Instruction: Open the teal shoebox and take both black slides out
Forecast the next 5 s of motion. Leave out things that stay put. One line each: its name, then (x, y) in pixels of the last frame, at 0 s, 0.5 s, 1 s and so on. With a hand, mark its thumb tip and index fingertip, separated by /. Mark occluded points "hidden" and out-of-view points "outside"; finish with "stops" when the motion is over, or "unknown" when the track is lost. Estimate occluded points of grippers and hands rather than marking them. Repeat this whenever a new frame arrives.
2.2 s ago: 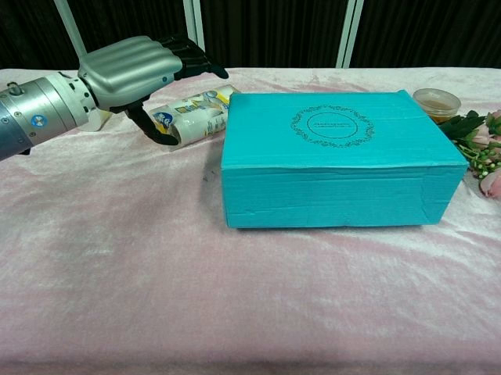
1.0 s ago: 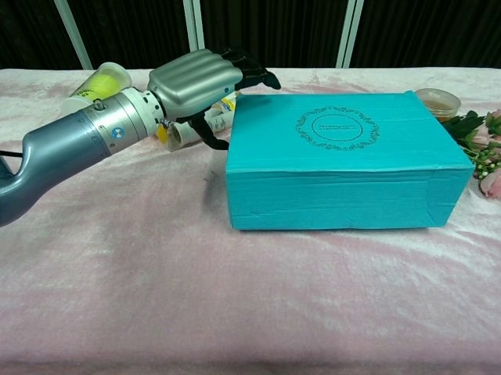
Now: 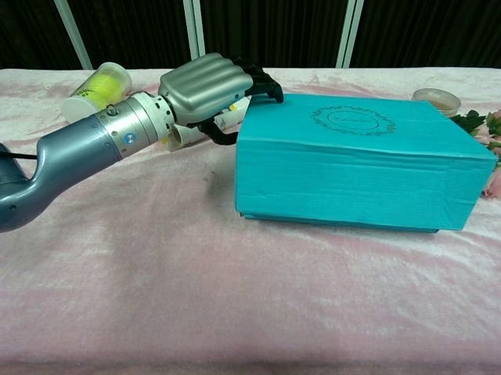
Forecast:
teal shoebox: (356, 160) (362, 153) (368, 130) (367, 121) (366, 122) (360, 128) (360, 148) (360, 148) (360, 148) (348, 149) (316, 158)
black slide sandal: hidden hidden (345, 145) (347, 138) (350, 138) (351, 138) (351, 138) (351, 138) (351, 138) (340, 140) (319, 156)
black slide sandal: hidden hidden (353, 176) (355, 178) (359, 177) (358, 178) (358, 178) (358, 178) (358, 178) (346, 180) (310, 200)
five-fingered robot hand: (239, 138)/(280, 102) (245, 122)/(276, 84) (256, 100)/(269, 54) (253, 68)/(262, 57) (231, 29)/(254, 61) (210, 12)/(225, 54) (195, 77)/(208, 37) (230, 141)/(267, 92) (246, 170)/(285, 125) (234, 172)/(263, 138) (188, 199)/(234, 148)

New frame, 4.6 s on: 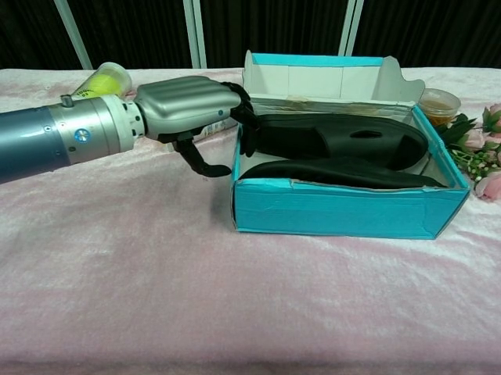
teal shoebox: (344, 149) (309, 160) (319, 163) (322, 169) (323, 170) (323, 170) (322, 170) (324, 176) (319, 185) (287, 187) (277, 180)
black slide sandal: (337, 141) (315, 159) (327, 159) (331, 161) (332, 161) (332, 161) (331, 163) (334, 161) (332, 148) (304, 94) (245, 42)
black slide sandal: (342, 180) (302, 205) (312, 206) (314, 207) (314, 207) (314, 207) (314, 207) (315, 215) (308, 229) (268, 230) (250, 218)
five-fingered robot hand: (230, 171)/(257, 139) (177, 206)/(229, 151) (200, 132)/(239, 73) (232, 132)/(270, 81) (265, 150)/(301, 105) (283, 163)/(320, 124) (284, 165)/(317, 137) (282, 160)/(315, 135) (277, 148)/(308, 121) (248, 110)/(267, 77) (201, 48)/(215, 26)

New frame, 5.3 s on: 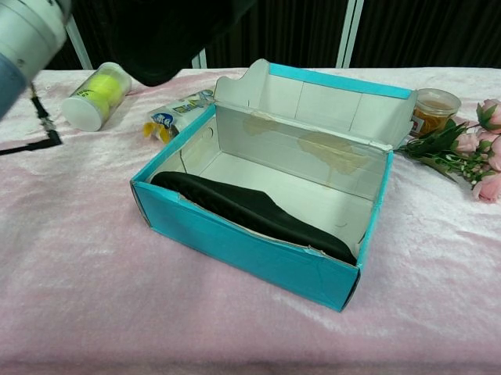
teal shoebox: (277, 180) (277, 180) (277, 180) (277, 180) (277, 180) (277, 180) (288, 176) (307, 170) (309, 169) stops
black slide sandal: (184, 20) (87, 85) (53, 140) (58, 155) (76, 161) (80, 162) (80, 162) (80, 162) hidden (80, 162) (80, 162)
black slide sandal: (250, 218) (250, 218) (250, 218) (250, 218) (250, 218) (250, 218) (268, 213) (296, 205) (299, 205) (299, 205) (308, 205)
five-fingered robot hand: (153, 0)/(168, 0) (41, 80)/(61, 57) (6, 154)/(31, 115) (39, 166)/(71, 110) (104, 157)/(144, 80) (134, 215)/(192, 137) (202, 228)/(254, 150) (289, 220)/(323, 140) (271, 195)/(305, 122) (268, 205)/(304, 137) (287, 215)/(330, 163)

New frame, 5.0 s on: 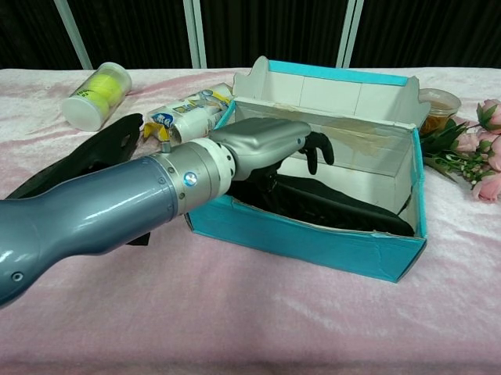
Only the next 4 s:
black slide sandal: (80, 162) (80, 162) (80, 162) (80, 162) (80, 162) (88, 178) (90, 181) (92, 177) (77, 173)
black slide sandal: (308, 205) (309, 184) (287, 140) (247, 43) (90, 66) (100, 112) (100, 121) (161, 178) (153, 181)
five-fingered robot hand: (287, 215)/(330, 163) (292, 197)/(324, 160) (297, 148)/(303, 101) (270, 12)/(266, 0) (106, 69)/(110, 23) (115, 107)/(106, 77) (104, 141)/(95, 59) outside outside

